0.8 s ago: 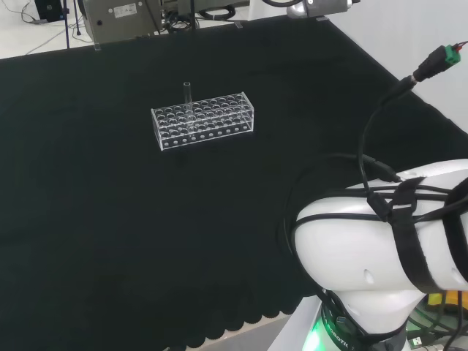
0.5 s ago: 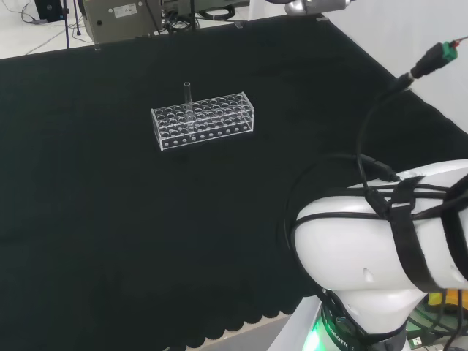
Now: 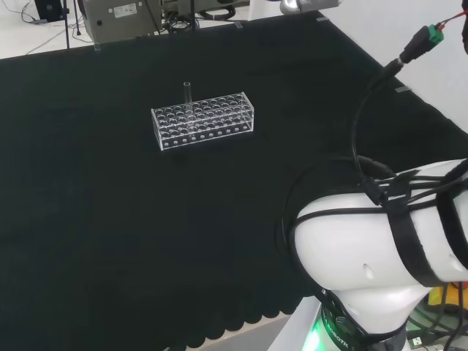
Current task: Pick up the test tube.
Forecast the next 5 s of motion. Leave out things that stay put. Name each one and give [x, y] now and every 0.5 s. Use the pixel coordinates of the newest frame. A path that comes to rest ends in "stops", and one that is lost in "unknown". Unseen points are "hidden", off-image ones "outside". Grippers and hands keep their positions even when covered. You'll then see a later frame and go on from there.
robot's hand: outside outside outside [188, 3] [181, 25] [178, 41] [179, 63] [176, 78] [173, 87] [170, 95] [171, 92]

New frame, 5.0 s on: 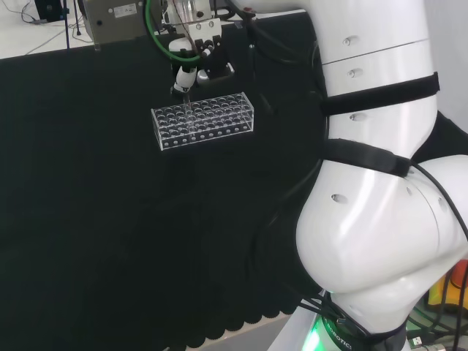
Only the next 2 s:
clear test tube: [188, 108] [188, 105] [188, 100] [187, 92] [186, 86]
robot's hand: [171, 92] [169, 89] [171, 85] [170, 73] [168, 56]

